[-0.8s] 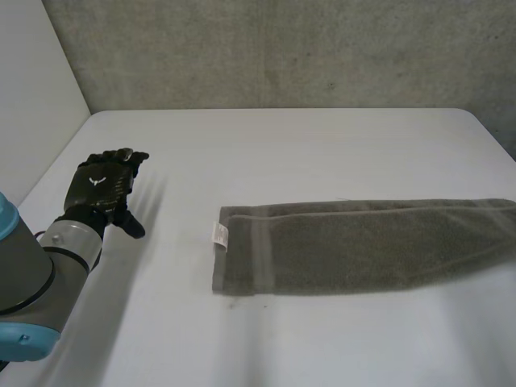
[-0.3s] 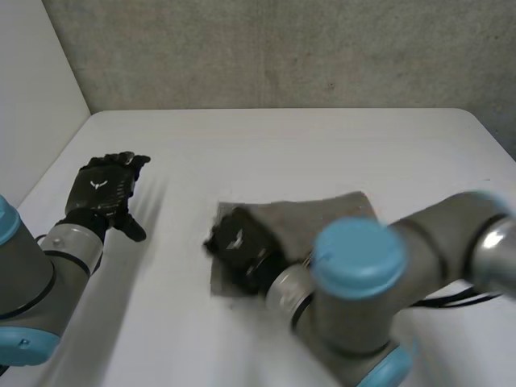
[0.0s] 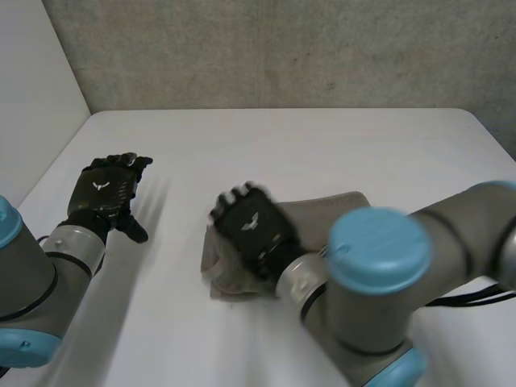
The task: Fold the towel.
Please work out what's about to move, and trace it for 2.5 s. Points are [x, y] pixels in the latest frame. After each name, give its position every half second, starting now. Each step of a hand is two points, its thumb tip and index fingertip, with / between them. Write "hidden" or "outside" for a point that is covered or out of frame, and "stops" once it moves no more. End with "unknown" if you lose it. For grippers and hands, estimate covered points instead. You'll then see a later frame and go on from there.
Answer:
gray towel: [290, 247] [290, 247] [287, 253] [280, 256] [273, 260] [268, 262]
left robot hand: [145, 239]/[152, 160] [148, 244]/[156, 165] [152, 246]/[160, 167] [185, 266]/[188, 190] [218, 286]/[216, 214] [243, 302]/[238, 231]
right robot hand: [246, 271]/[212, 218] [374, 293]/[344, 235] [332, 251]/[308, 207] [324, 264]/[298, 215] [316, 277]/[287, 222] [310, 287]/[280, 227]

